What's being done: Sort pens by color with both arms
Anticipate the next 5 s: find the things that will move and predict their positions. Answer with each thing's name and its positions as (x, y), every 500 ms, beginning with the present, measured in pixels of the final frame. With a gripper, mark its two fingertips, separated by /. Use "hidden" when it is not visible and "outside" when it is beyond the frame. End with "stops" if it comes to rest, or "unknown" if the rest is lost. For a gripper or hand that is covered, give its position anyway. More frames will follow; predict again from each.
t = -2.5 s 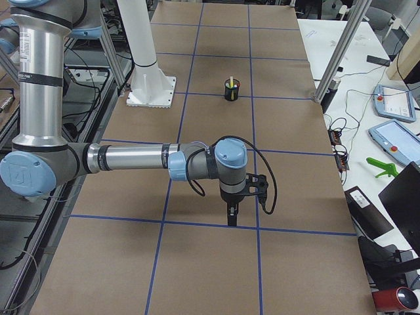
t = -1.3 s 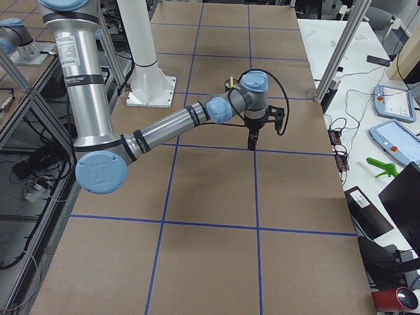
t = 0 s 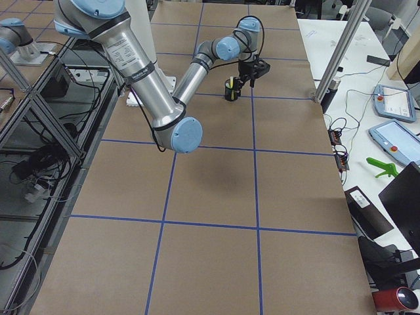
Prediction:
robot's right gripper: (250, 88)/(238, 96) (236, 90)/(226, 98) (232, 87)/(223, 96) (235, 87)/(228, 96) (238, 84)/(232, 92) (239, 82)/(233, 91) (237, 86)/(231, 93) stops

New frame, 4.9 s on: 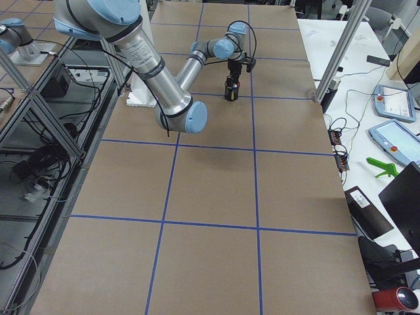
robot's left gripper: outside outside outside outside outside outside outside outside (247, 4)/(248, 8) (244, 15)/(245, 19) (241, 22)/(244, 26)

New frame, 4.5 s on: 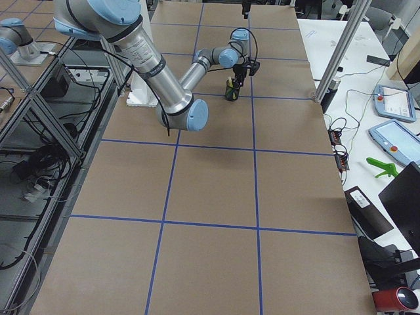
blue marker: hidden hidden hidden hidden hidden hidden (242, 81) (254, 93) (266, 105) (270, 114) (268, 120)
robot's left gripper: (244, 15)/(245, 19) (241, 22)/(244, 26) (241, 22)/(244, 26) (241, 26)/(244, 31) (242, 32)/(245, 37) (242, 33)/(245, 39) (244, 40)/(248, 45) (245, 49)/(250, 56) (247, 59)/(254, 67) (243, 68)/(251, 77) (239, 73)/(246, 82)
robot's right gripper: (241, 87)/(237, 91) (239, 84)/(236, 89) (238, 85)/(236, 88) (237, 85)/(235, 87) (235, 81)/(233, 84) (234, 75)/(232, 77) (247, 72)/(245, 74) (270, 81)/(268, 83) (271, 97)/(270, 99) (270, 102)/(270, 104) (265, 109)/(265, 111)

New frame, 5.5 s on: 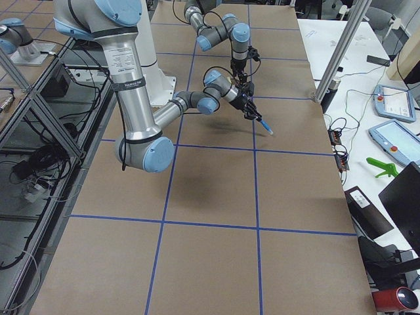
blue marker: (266, 126) (265, 122) (264, 123) (261, 126) (259, 129) stops
robot's left gripper: (235, 77)/(241, 86) (235, 79)/(240, 86) (235, 80)/(240, 85) (236, 80)/(240, 85) (237, 79)/(241, 85) (238, 80)/(241, 85) (238, 81)/(241, 84) (239, 81)/(241, 83) (240, 77)/(241, 79) (241, 67)/(242, 69) (248, 62)/(249, 63)
robot's right gripper: (261, 118)/(261, 120) (261, 115)/(261, 117) (258, 118)/(258, 120) (256, 120)/(256, 122) (254, 116)/(255, 123) (250, 117)/(250, 128) (250, 131)/(249, 144) (255, 134)/(253, 146) (255, 130)/(251, 141) (254, 126)/(250, 137) (259, 117)/(253, 129)

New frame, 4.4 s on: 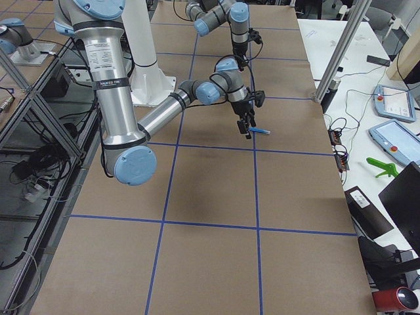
white marker with red cap: hidden hidden hidden hidden hidden hidden (257, 104) (254, 108) (249, 115) (245, 123) (245, 123)
robot's left gripper: (240, 70)/(241, 72) (245, 63)/(247, 64) (256, 66)/(258, 67) (254, 86)/(256, 86) (251, 95)/(252, 95) (254, 91)/(256, 90) (257, 89)/(259, 89) (256, 84)/(262, 83) (259, 70)/(266, 69) (263, 55)/(269, 57) (266, 46)/(271, 51)
robot's right gripper: (254, 128)/(250, 139) (257, 119)/(252, 131) (257, 119)/(252, 131) (246, 126)/(245, 141) (245, 126)/(246, 141) (244, 123)/(246, 138) (245, 122)/(247, 137) stops

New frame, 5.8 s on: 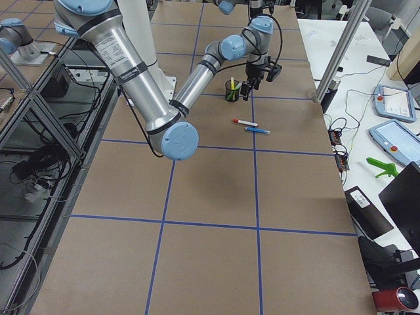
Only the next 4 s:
robot's left gripper: (256, 31)/(257, 39) (254, 21)/(252, 29) (251, 14)/(249, 21) (248, 13)/(247, 20) (247, 12)/(245, 18) (246, 9)/(244, 16) stops
robot's right gripper: (255, 90)/(245, 100) (251, 77)/(238, 84) (249, 75)/(236, 81) (249, 74)/(237, 80) (247, 70)/(236, 76) (243, 70)/(233, 77) (241, 71)/(232, 78) stops

